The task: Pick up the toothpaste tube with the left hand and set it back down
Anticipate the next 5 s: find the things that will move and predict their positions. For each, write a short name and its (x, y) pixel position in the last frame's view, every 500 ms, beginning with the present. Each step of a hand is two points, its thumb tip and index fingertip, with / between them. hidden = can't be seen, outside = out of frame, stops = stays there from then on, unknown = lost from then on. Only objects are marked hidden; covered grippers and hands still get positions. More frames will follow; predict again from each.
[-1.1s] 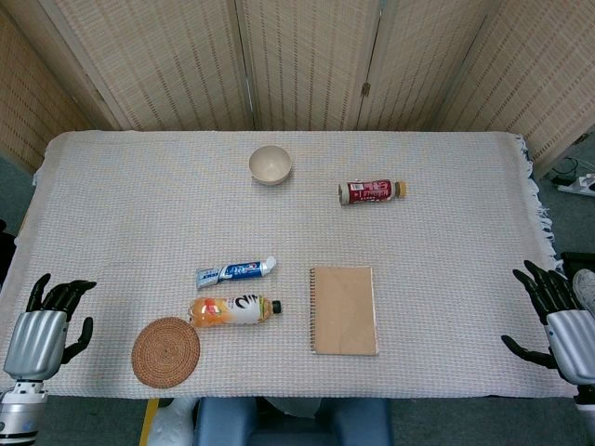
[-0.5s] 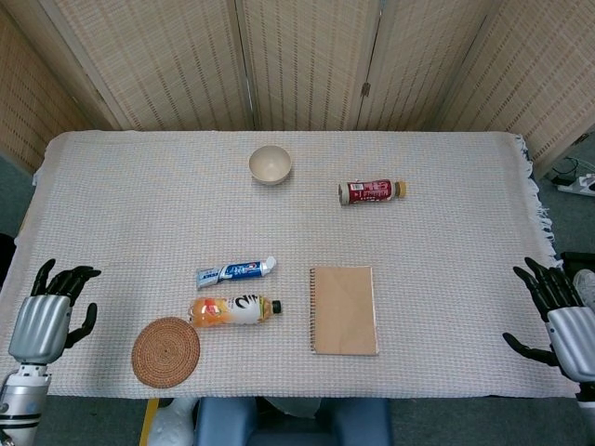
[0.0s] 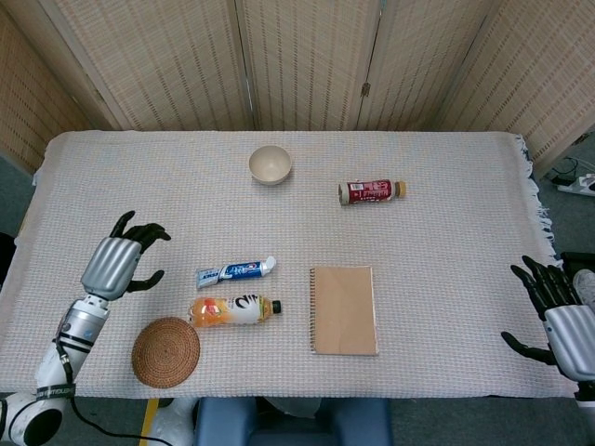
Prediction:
blue and white toothpaste tube: (235, 272) (235, 272) (235, 272) (235, 272) (233, 270) (230, 268) (229, 268) (232, 267) (243, 260) (265, 269) (284, 285)
left robot hand: (163, 271)/(170, 239) (210, 270)/(222, 232) (231, 280)/(247, 237) (235, 282)/(251, 240) (226, 278)/(240, 243) (216, 272)/(225, 246) (216, 272)/(222, 254) (219, 271)/(221, 257) (230, 268)/(228, 255) (251, 279)/(250, 263) (269, 294)/(269, 277)
right robot hand: (502, 333)/(511, 266) (504, 332)/(513, 265) (506, 332)/(517, 265) (509, 331)/(519, 265) (509, 331)/(521, 264) (509, 331)/(522, 264) (510, 331)/(522, 265) (510, 332)/(522, 265) (484, 330)/(486, 262) (425, 327)/(410, 272) (369, 324)/(342, 285)

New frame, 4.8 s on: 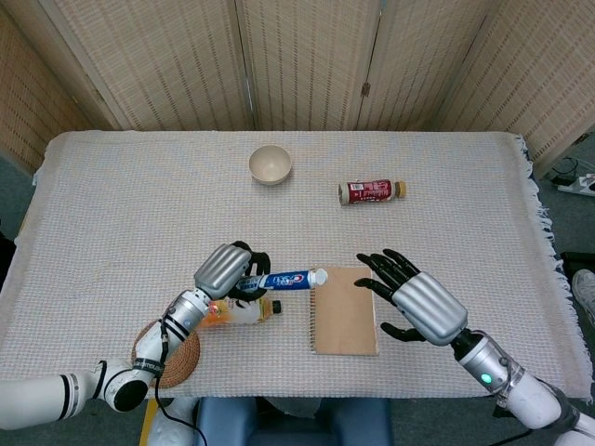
blue and white toothpaste tube: (281, 281) (289, 292) (290, 290) (292, 292) (299, 295) (304, 295) (304, 295) (301, 294) (299, 292) (289, 287) (265, 267)
left robot hand: (265, 290)/(265, 273) (275, 300)/(274, 283) (275, 299)/(274, 283) (277, 301)/(277, 284) (283, 304)/(282, 287) (288, 303)/(287, 287) (290, 304)/(289, 287) (288, 303)/(287, 286) (286, 302)/(287, 284) (278, 297)/(279, 280) (253, 276)/(255, 261)
right robot hand: (381, 325)/(354, 283) (351, 323)/(324, 286) (364, 323)/(339, 285) (361, 326)/(337, 285) (351, 329)/(332, 267) (320, 334)/(306, 258) (311, 330)/(299, 253) (303, 324)/(293, 245) (308, 322)/(296, 242) (332, 314)/(323, 232) (353, 316)/(347, 236)

